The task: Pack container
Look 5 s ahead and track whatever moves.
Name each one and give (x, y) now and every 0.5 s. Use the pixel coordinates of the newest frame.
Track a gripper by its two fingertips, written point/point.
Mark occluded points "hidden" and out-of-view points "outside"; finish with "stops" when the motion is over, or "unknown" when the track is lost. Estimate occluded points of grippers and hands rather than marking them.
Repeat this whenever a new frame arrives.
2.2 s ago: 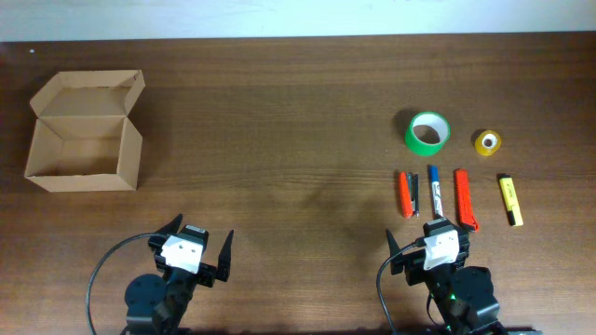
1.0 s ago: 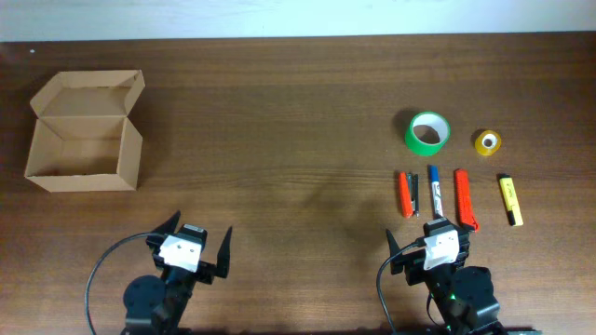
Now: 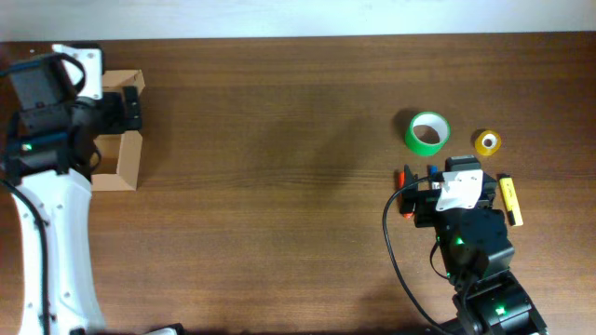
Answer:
open cardboard box: (86, 132) (86, 132) (92, 131) (99, 130) (145, 93) (217, 77) (272, 84) (289, 97) (288, 125) (288, 134) (290, 136)
robot's left gripper: (76, 102)/(133, 102) (94, 136)/(137, 137) (112, 157)/(129, 156) (141, 154)/(141, 154) (173, 121)/(173, 121) (259, 106)/(259, 106) (321, 121)/(321, 121) (331, 140)/(331, 140) (329, 158)/(329, 158) (333, 160)/(333, 160) (333, 160)/(334, 160)
robot's right gripper: (408, 167)/(463, 161) (408, 160)/(463, 152) (415, 156)/(471, 151) (420, 153)/(478, 150) (461, 147)/(520, 151) (531, 140)/(589, 157) (531, 140)/(590, 157) (528, 137)/(586, 154) (524, 138)/(582, 155) stops

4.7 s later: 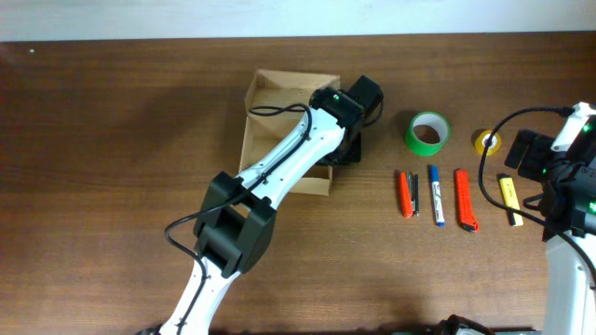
green tape roll: (427, 133) (427, 133) (427, 133) (427, 133) (427, 133) (427, 133) (427, 133) (427, 133) (430, 136) (418, 122) (401, 104)
robot's left gripper: (328, 159)/(340, 160) (337, 163)/(337, 163) (322, 164)/(349, 165) (200, 57)/(227, 56) (32, 99)/(79, 80) (43, 102)/(88, 82) (49, 102)/(93, 83) (49, 104)/(94, 85) stops
robot's right gripper: (524, 138)/(582, 154) (521, 137)/(578, 153) (517, 136)/(574, 151) (512, 141)/(569, 155) (474, 113)/(515, 125) (427, 140)/(462, 140) (434, 127)/(463, 128) (434, 132)/(459, 132) (441, 141)/(454, 141) (448, 145)/(448, 145) (459, 98)/(459, 98)

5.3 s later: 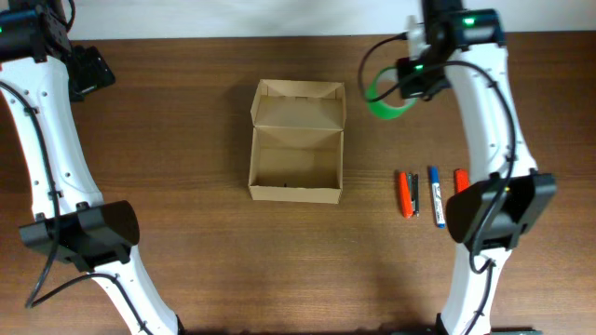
open cardboard box: (297, 141) (297, 141) (297, 141) (297, 141) (296, 140) (295, 138) (299, 138) (307, 140) stops
green tape roll: (391, 93) (333, 117) (296, 140) (306, 155) (310, 165) (308, 158) (313, 156) (323, 159) (323, 162) stops
robot's right gripper: (408, 90)/(408, 90) (333, 112)/(333, 112) (311, 128)/(312, 128) (324, 146)/(324, 146) (327, 151)/(327, 151) (321, 135)/(321, 135) (332, 140)/(332, 140) (337, 153)/(337, 153) (332, 159)/(342, 152) (360, 108)/(374, 101) (474, 110)/(496, 109)

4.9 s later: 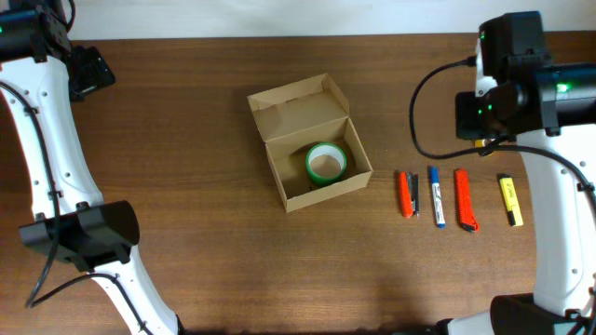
small yellow tape roll: (487, 142) (487, 142) (487, 142) (487, 143) (487, 145) (484, 137) (469, 130) (372, 130) (333, 140) (330, 150) (327, 152)
robot's right gripper: (469, 119)/(490, 118) (492, 122)/(511, 125) (499, 142)/(515, 147) (497, 136)/(512, 140) (490, 146)/(504, 152) (492, 156)/(494, 157) (492, 116)/(493, 116) (380, 110)/(380, 110) (330, 140)/(330, 140) (336, 148)/(336, 148) (335, 149)/(335, 149)

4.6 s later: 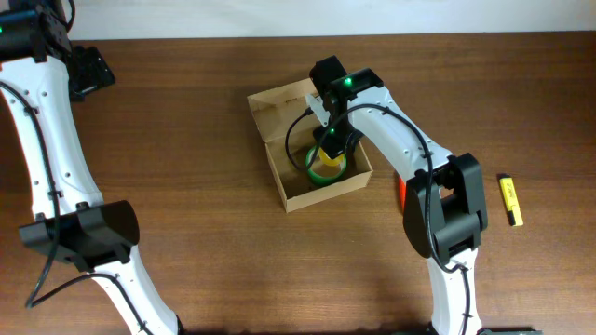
green tape roll: (326, 164) (325, 166) (324, 167) (324, 167) (324, 167) (324, 167) (324, 167) (322, 168) (316, 170) stops
small yellow tape roll: (331, 153) (326, 151) (325, 158) (326, 168) (325, 168) (325, 168) (325, 168) (323, 170) (318, 173) stops
robot's right gripper: (336, 149)/(336, 149) (329, 150)/(329, 149) (331, 156)/(332, 156) (322, 158)/(343, 142) (405, 113)/(442, 106) (393, 188)/(413, 187) (393, 173)/(393, 173) (363, 177)/(363, 177) (396, 182)/(396, 182) (396, 193)/(427, 194) (403, 201)/(411, 202)

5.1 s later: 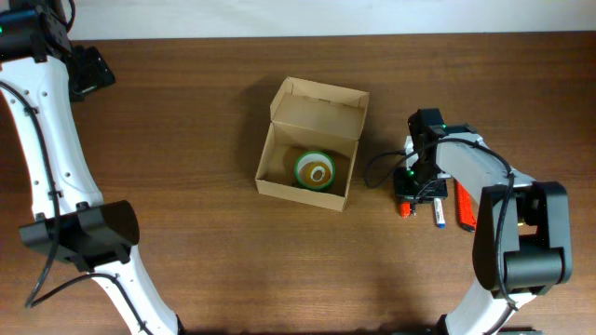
open cardboard box: (313, 144) (313, 144) (313, 144) (313, 144) (313, 144) (311, 153) (310, 159) stops
orange and black stapler: (408, 194) (404, 136) (375, 117) (317, 153) (292, 181) (288, 187) (284, 193) stops
robot's right gripper: (405, 201)/(409, 201) (411, 170)/(415, 170) (350, 119)/(354, 116) (314, 161)/(316, 157) (299, 187)/(300, 183) (297, 195)/(301, 179) (297, 183)/(312, 152) (439, 122)/(446, 121) (516, 176)/(516, 176) (513, 184)/(517, 184) (505, 208)/(529, 210)

